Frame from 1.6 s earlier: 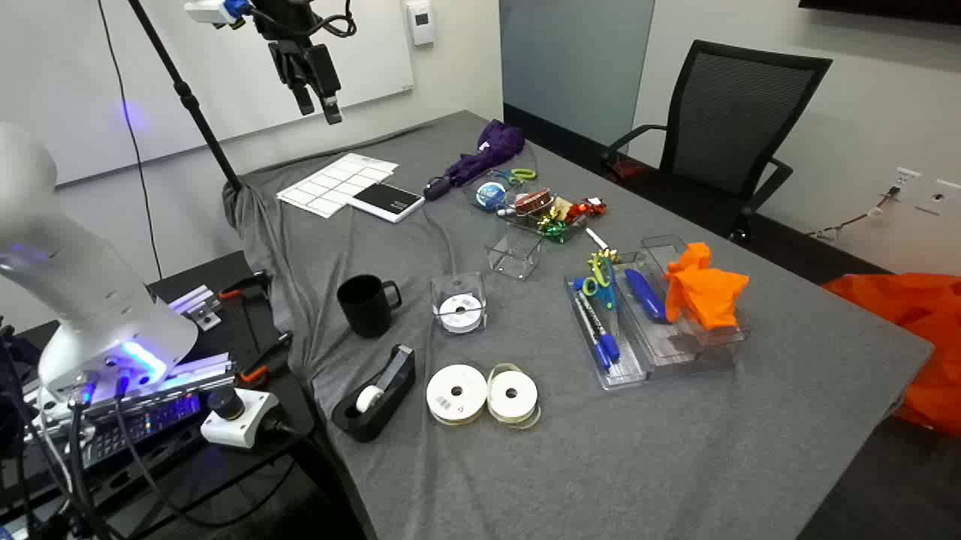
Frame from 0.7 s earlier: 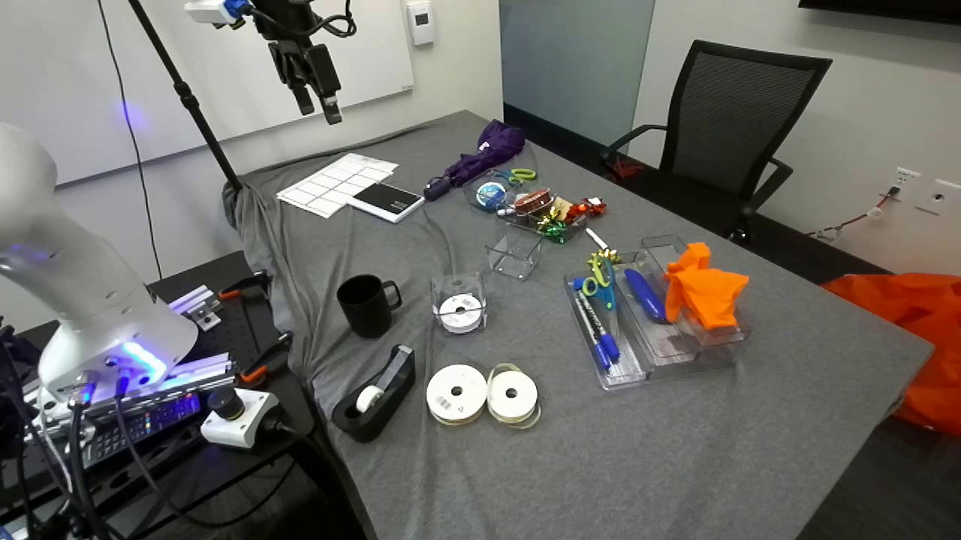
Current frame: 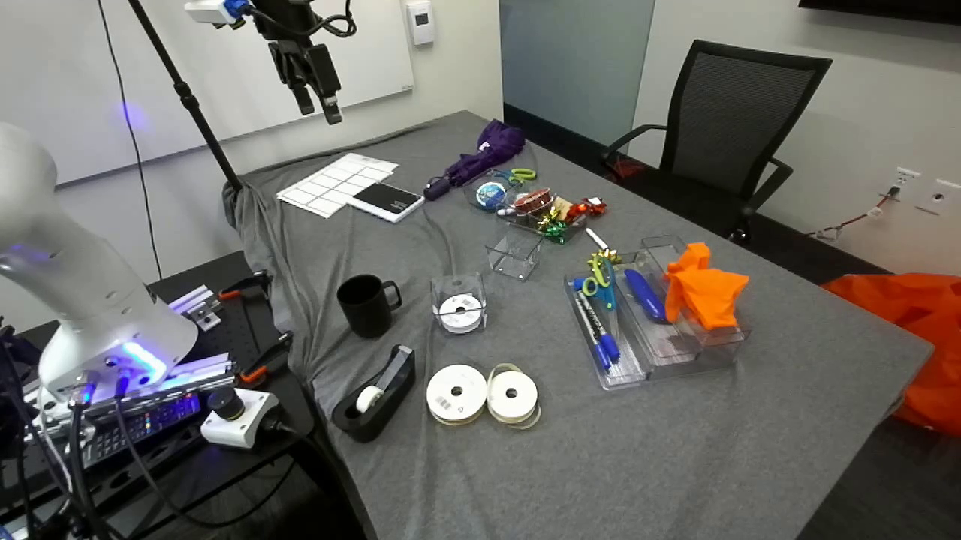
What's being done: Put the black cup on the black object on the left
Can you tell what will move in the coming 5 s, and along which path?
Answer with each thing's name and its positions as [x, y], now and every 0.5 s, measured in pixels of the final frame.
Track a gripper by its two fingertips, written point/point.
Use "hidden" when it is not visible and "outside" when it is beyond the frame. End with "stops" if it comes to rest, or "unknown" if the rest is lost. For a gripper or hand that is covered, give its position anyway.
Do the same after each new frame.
gripper: [336, 119]/[311, 112] [336, 119]/[311, 112] [344, 125]/[321, 116] [369, 186]/[353, 170] [388, 234]/[374, 213] [395, 245]/[380, 224] [395, 247]/[380, 225] [400, 270]/[384, 244] [406, 296]/[387, 268] [409, 315]/[391, 286] [410, 317]/[398, 296]

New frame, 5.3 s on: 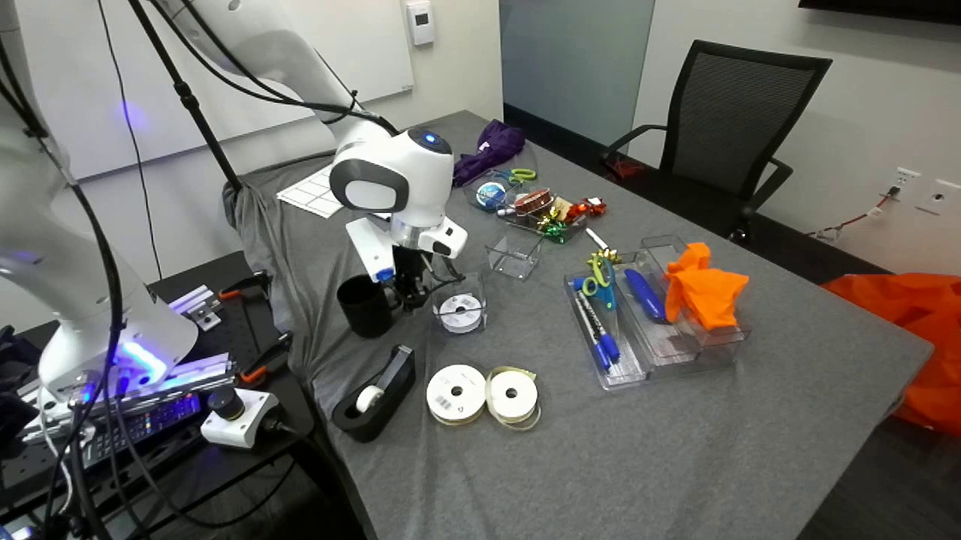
black cup: [366, 306] [366, 306] [365, 307] [361, 298] [355, 283] [352, 258] [367, 199] [380, 175] [379, 174] [380, 172] [389, 180]
gripper: [408, 315]/[400, 301] [411, 321]/[395, 295] [401, 325]/[385, 302] [395, 319]/[388, 310] [391, 314]/[387, 309] [384, 265]/[381, 260] [401, 212]/[401, 207] [406, 193]/[408, 189] [405, 196]/[408, 191] [397, 192]/[401, 189] [410, 202]/[415, 199]

